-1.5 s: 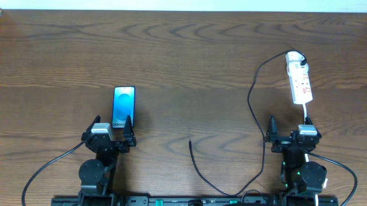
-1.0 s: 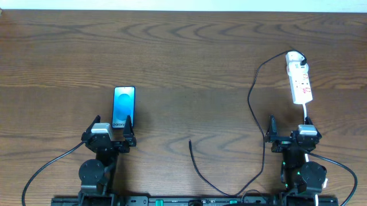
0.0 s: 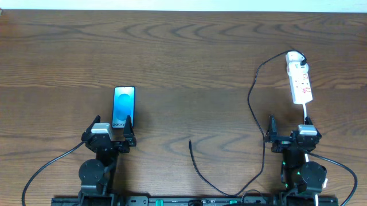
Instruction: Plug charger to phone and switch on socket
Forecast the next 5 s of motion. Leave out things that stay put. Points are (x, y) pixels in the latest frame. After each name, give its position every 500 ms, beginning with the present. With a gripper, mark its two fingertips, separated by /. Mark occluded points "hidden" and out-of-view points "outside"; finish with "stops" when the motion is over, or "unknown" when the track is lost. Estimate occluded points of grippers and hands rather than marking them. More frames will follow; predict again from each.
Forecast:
robot's left gripper: (100, 118)/(128, 118) (100, 118)/(128, 118) (100, 118)/(128, 118) (100, 118)/(128, 118) (100, 118)/(128, 118) (99, 118)/(128, 118) (99, 118)/(128, 118) (98, 118)/(127, 117) (97, 118)/(126, 117) (97, 113)/(126, 112) (98, 95)/(127, 95)

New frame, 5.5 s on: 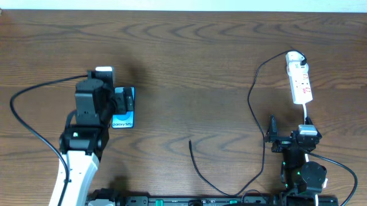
robot's left gripper: (100, 87)/(129, 87) (100, 80)/(129, 80) (99, 87)/(128, 87) (96, 96)/(123, 93) (98, 94)/(123, 92) (96, 94)/(125, 91) (97, 95)/(125, 92) (106, 100)/(133, 98) (109, 104)/(134, 102) stops

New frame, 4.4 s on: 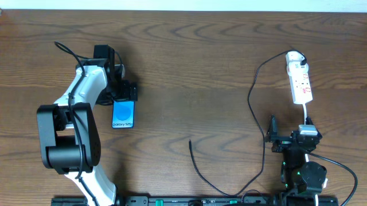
robot's left gripper: (109, 101)/(135, 99) (110, 102)/(135, 100) (110, 105)/(135, 103) (110, 105)/(135, 103) (110, 105)/(135, 103) (109, 105)/(135, 103) (109, 105)/(135, 104) (109, 105)/(135, 104) (110, 106)/(135, 105) stops

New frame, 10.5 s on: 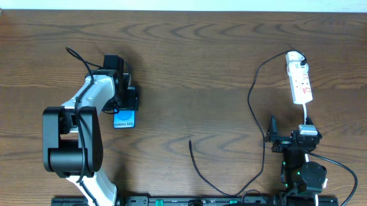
blue-screen smartphone: (125, 107) (125, 107) (125, 107) (125, 107) (124, 107) (122, 106) (124, 97) (148, 78) (162, 61) (165, 51) (168, 48)
robot's left gripper: (116, 108)/(135, 108) (116, 108)/(135, 108) (116, 108)/(135, 108) (116, 108)/(135, 108) (116, 108)/(135, 108) (112, 106)/(132, 106) (115, 97)/(135, 97) (142, 80)/(157, 75) (159, 66)/(166, 53) (167, 53)/(167, 36) (169, 57)/(166, 34)

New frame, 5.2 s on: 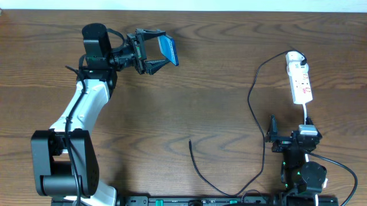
blue-screen smartphone: (168, 49) (165, 49) (160, 50) (159, 50) (159, 50) (159, 50) (159, 50) (158, 48) (155, 48) (149, 51) (142, 60)
robot's left gripper: (170, 58)/(166, 34) (170, 59)/(166, 35) (161, 60)/(156, 36) (161, 61)/(156, 36) (161, 61)/(156, 36) (161, 61)/(156, 36) (161, 61)/(156, 36) (161, 60)/(156, 36) (158, 54)/(152, 31) (152, 62)/(147, 40) (143, 70)/(140, 49)

